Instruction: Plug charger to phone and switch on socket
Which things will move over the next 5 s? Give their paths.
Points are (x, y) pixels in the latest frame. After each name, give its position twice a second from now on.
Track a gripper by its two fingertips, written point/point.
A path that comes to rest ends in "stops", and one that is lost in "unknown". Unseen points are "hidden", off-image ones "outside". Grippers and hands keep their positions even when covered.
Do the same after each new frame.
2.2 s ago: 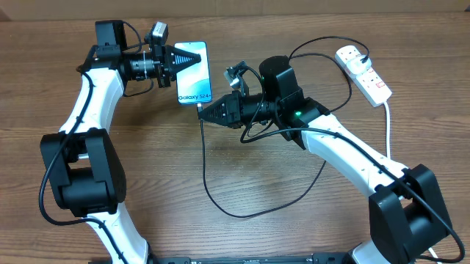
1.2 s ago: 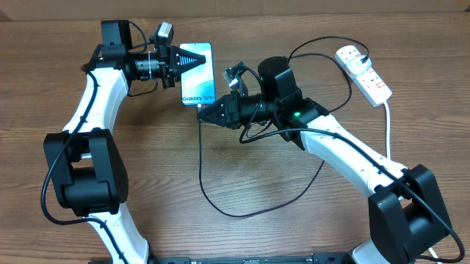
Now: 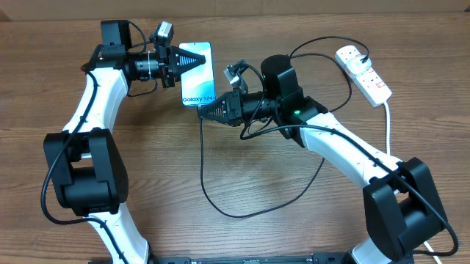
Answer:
Galaxy smartphone: (198, 74) (199, 87) (202, 106) (202, 116) (201, 124) (201, 132) stops
black charger cable plug: (200, 111) (201, 123) (202, 140) (201, 149) (199, 156) (199, 162) stops
robot's left gripper: (205, 62)/(205, 62) (205, 62)/(205, 62) (205, 89)/(205, 89) (206, 113)/(206, 113) (206, 121)/(207, 121) (195, 124)/(206, 122) (177, 125)/(191, 123) (159, 102)/(176, 100) (127, 96)/(169, 90) stops
robot's right gripper: (203, 112)/(203, 112) (215, 103)/(219, 105) (263, 108)/(271, 112) (268, 120)/(278, 122) (266, 122)/(276, 124) (266, 122)/(277, 124) (267, 122)/(278, 124) (274, 112)/(286, 112) (308, 122)/(345, 120) (328, 136)/(369, 132) (348, 108)/(393, 106)

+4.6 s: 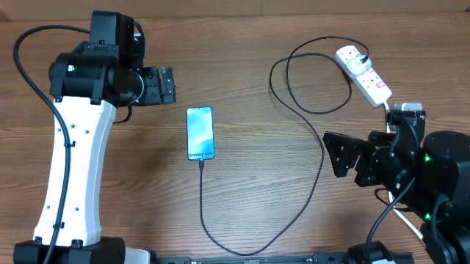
robot's left gripper: (127, 96)/(170, 90) (127, 96)/(170, 90) (127, 96)/(170, 90) (127, 96)/(170, 90) (127, 96)/(170, 90) (127, 96)/(170, 90) (121, 93)/(165, 88) (106, 88)/(152, 87) (118, 141)/(161, 144) (120, 153)/(161, 154) (121, 154)/(162, 156)
robot's right gripper: (328, 138)/(369, 134) (352, 112)/(397, 110) (339, 139)/(378, 135) (331, 147)/(368, 143) (322, 153)/(359, 145) stops

